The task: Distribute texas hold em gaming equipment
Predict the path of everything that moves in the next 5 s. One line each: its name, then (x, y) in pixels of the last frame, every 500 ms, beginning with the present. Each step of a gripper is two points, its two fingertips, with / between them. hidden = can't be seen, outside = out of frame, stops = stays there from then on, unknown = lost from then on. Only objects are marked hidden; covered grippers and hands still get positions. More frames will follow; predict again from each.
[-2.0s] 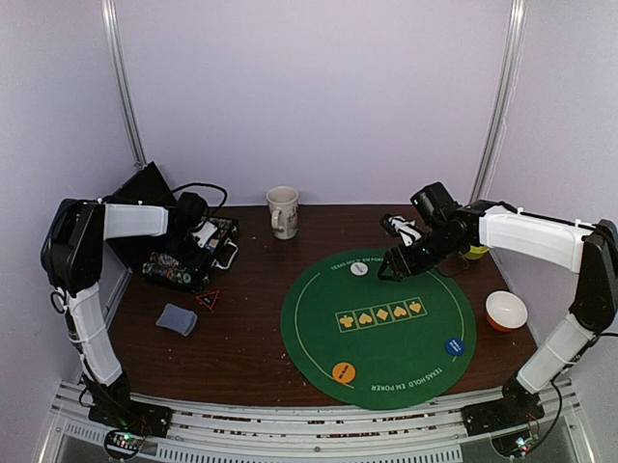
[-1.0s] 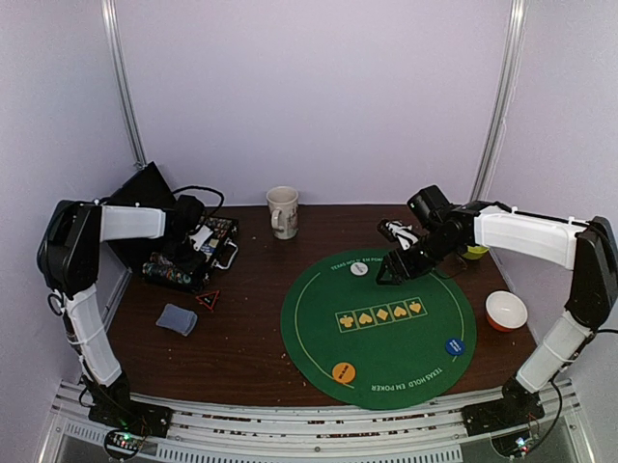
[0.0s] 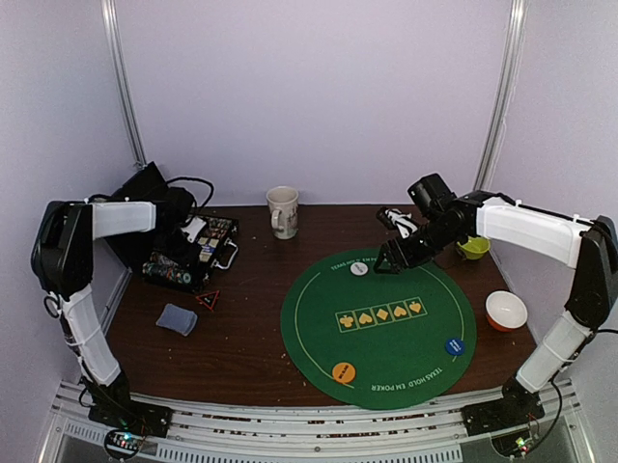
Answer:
red and black poker chip stack: hidden hidden (323, 292) (321, 304) (319, 304) (317, 303) (316, 303) hidden hidden hidden hidden
blue-green poker chip: hidden hidden (321, 297) (320, 309) hidden hidden hidden hidden hidden (315, 310) (315, 310)
robot's left gripper: (184, 259)/(195, 265) (236, 220)/(246, 221) (317, 282)/(324, 281) (318, 306)/(325, 304) (317, 305)/(324, 303) (317, 305)/(324, 303) (316, 305)/(322, 303) (311, 304)/(317, 300) (309, 305)/(317, 300) (301, 299)/(312, 294) (296, 300)/(306, 296)
robot's right gripper: (376, 270)/(393, 264) (376, 245)/(393, 235) (356, 287)/(368, 253) (333, 317)/(335, 282) (317, 315)/(319, 288) (316, 316)/(318, 293) (316, 313)/(317, 298) (312, 310)/(314, 297) (314, 312)/(317, 299) (310, 309)/(314, 296) (308, 312)/(311, 299)

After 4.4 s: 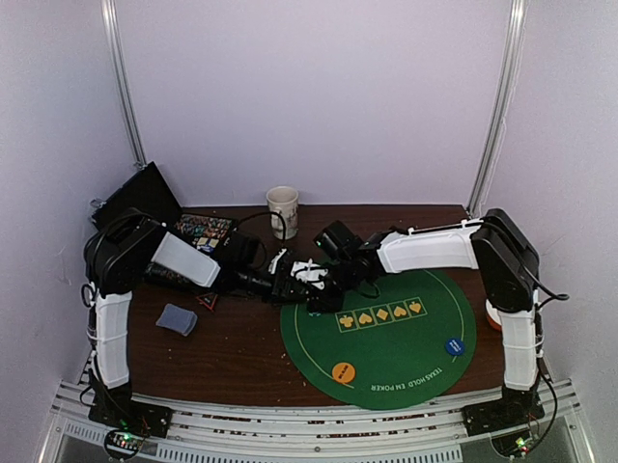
red and black poker chip stack: hidden hidden (315, 302) (320, 315) (316, 344) (311, 351) stops
robot's left gripper: (302, 300)/(313, 294) (297, 300)/(307, 296) (289, 295)/(298, 290) (276, 290)/(289, 288) (270, 289)/(284, 288) (267, 287)/(282, 286) (266, 285)/(280, 285) (253, 263)/(269, 263) (225, 248)/(245, 247) stops
robot's right gripper: (311, 309)/(315, 296) (308, 311)/(311, 298) (314, 312)/(317, 299) (321, 322)/(324, 310) (312, 360)/(314, 345) (306, 365)/(308, 350) (305, 373)/(311, 336) (290, 289)/(311, 262) (304, 312)/(331, 293) (307, 314)/(322, 303) (308, 314)/(320, 306)

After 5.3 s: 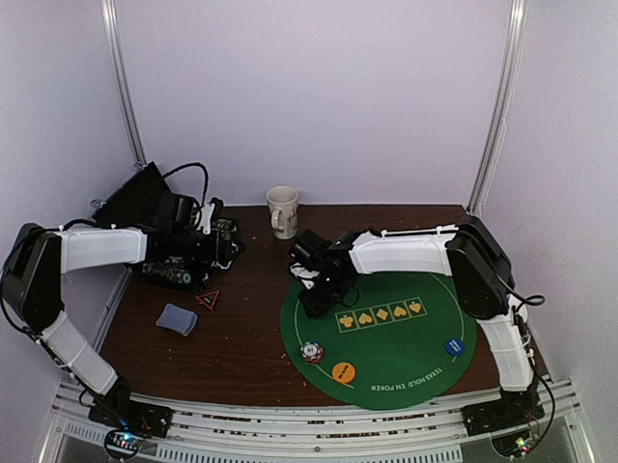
blue-green poker chip: hidden (348, 334) (366, 353) (366, 355) (366, 357) hidden hidden hidden hidden (311, 348) (311, 348)
robot's left gripper: (224, 249)/(244, 248) (224, 249)/(244, 249) (224, 249)/(244, 249) (224, 250)/(244, 250) (224, 250)/(244, 250) (223, 251)/(244, 250) (223, 251)/(243, 251) (223, 250)/(243, 251) (219, 247)/(241, 248) (168, 239)/(192, 243) (167, 264)/(182, 266)
robot's right gripper: (310, 316)/(322, 307) (343, 337)/(354, 328) (357, 356)/(370, 346) (358, 361)/(372, 351) (361, 360)/(373, 350) (316, 346)/(328, 335) (310, 354)/(320, 342) (305, 356)/(319, 339) (298, 339)/(318, 314) (341, 283)/(366, 261) (355, 297)/(377, 275)

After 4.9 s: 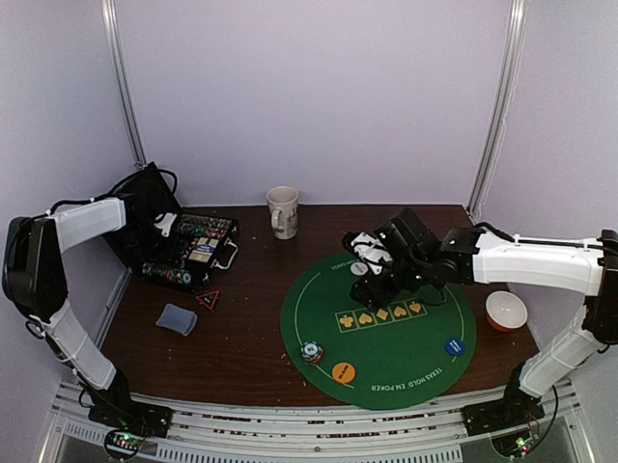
robot's left gripper: (164, 262)/(180, 264) (171, 272)/(189, 275) (173, 273)/(190, 280) (167, 269)/(185, 278) (174, 271)/(189, 278) (175, 271)/(191, 278) (180, 271)/(197, 280) (177, 271)/(196, 280) (176, 269)/(196, 279) (182, 272)/(197, 280) (183, 278)/(191, 281)
robot's right gripper: (352, 295)/(375, 273) (354, 296)/(376, 275) (351, 303)/(373, 281) (349, 306)/(369, 284) (350, 309)/(371, 287) (349, 311)/(369, 289) (350, 314)/(370, 292) (350, 318)/(370, 295) stops

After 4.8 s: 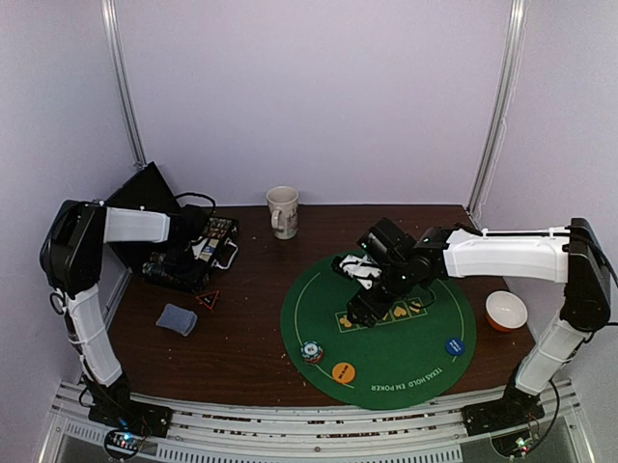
multicolored poker chip stack: hidden hidden (295, 244) (341, 283) (357, 299) hidden hidden hidden hidden hidden hidden
robot's left gripper: (181, 276)/(195, 283) (184, 274)/(193, 278) (250, 236)/(258, 237) (362, 293)/(368, 293) (362, 305)/(368, 303) (360, 304)/(365, 302) (359, 304)/(364, 302) (356, 304)/(361, 301) stops
robot's right gripper: (350, 320)/(369, 296) (350, 319)/(369, 296) (360, 275)/(382, 246) (392, 303)/(411, 271) (364, 313)/(372, 284) (354, 313)/(358, 288) (354, 313)/(358, 291) (353, 310)/(356, 289) (353, 307)/(354, 295) (352, 311)/(354, 297) (359, 315)/(362, 302)

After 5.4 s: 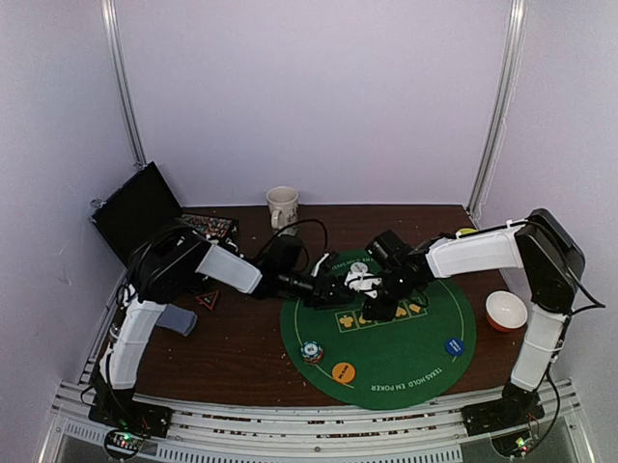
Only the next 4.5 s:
multicolored poker chip stack: (369, 308) (400, 329) (428, 349) (434, 362) (434, 363) (433, 358) stops
robot's left gripper: (347, 304)/(353, 299) (317, 289)/(325, 285) (306, 283)/(314, 281) (302, 285)/(310, 283) (301, 285)/(310, 283) (297, 265)/(307, 264) (254, 228)/(274, 233) (181, 235)/(212, 241) (186, 231)/(217, 233) (193, 231)/(224, 228)
robot's right gripper: (367, 316)/(371, 304) (394, 331)/(399, 318) (427, 361)/(428, 347) (433, 373)/(433, 359) (433, 384)/(433, 351) (418, 348)/(423, 308) (390, 216)/(422, 190) (399, 211)/(435, 196) (404, 201)/(443, 192) (378, 193)/(413, 177)

